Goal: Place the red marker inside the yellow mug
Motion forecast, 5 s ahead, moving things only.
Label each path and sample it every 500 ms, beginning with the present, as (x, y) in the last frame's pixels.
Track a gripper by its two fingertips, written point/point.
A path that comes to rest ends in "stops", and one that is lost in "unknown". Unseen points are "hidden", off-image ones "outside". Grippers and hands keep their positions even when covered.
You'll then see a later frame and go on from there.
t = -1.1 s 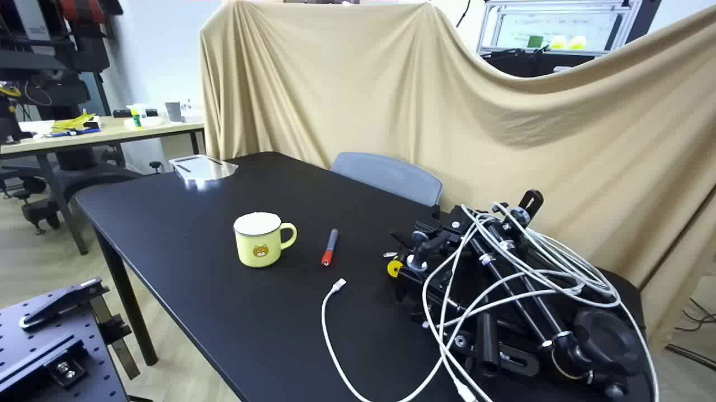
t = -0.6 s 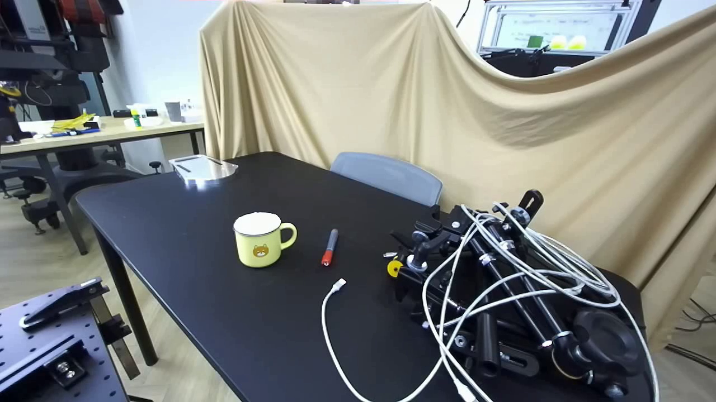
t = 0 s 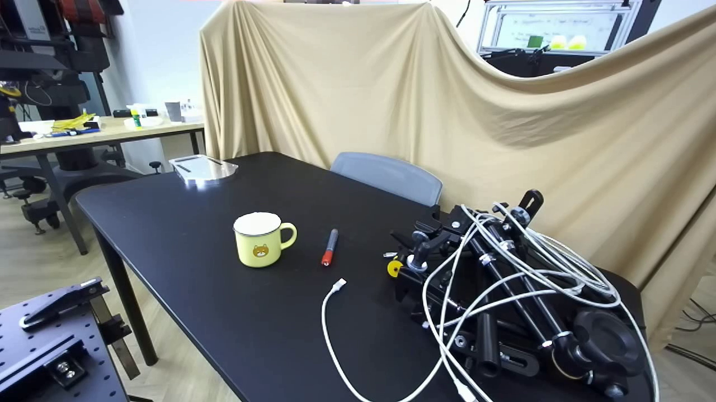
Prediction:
gripper: outside/(116, 11) (223, 11)/(176, 17) (274, 56)/(216, 53) (307, 75)/(254, 72) (351, 150)/(304, 143) (357, 185)/(314, 177) (359, 192)/(316, 186) (361, 222)/(320, 219) (355, 228)/(319, 225) (352, 237)/(317, 233) (346, 244)/(325, 242)

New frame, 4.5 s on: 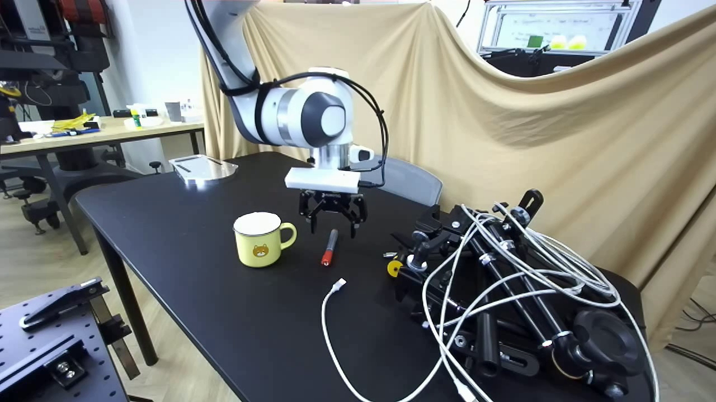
red and grey marker: (330, 247) (330, 247) (329, 247) (321, 237) (298, 207) (272, 189) (241, 194) (253, 212) (254, 221) (258, 233) (258, 238)
gripper: (352, 236)/(317, 232) (347, 244)/(324, 241) (339, 247)/(331, 246) (336, 242)/(328, 241) (326, 207)/(317, 207) (277, 193)/(267, 192) (250, 200)/(240, 199) (260, 218)/(250, 217) (261, 224)/(251, 223) (270, 225)/(250, 222) (291, 213)/(252, 208)

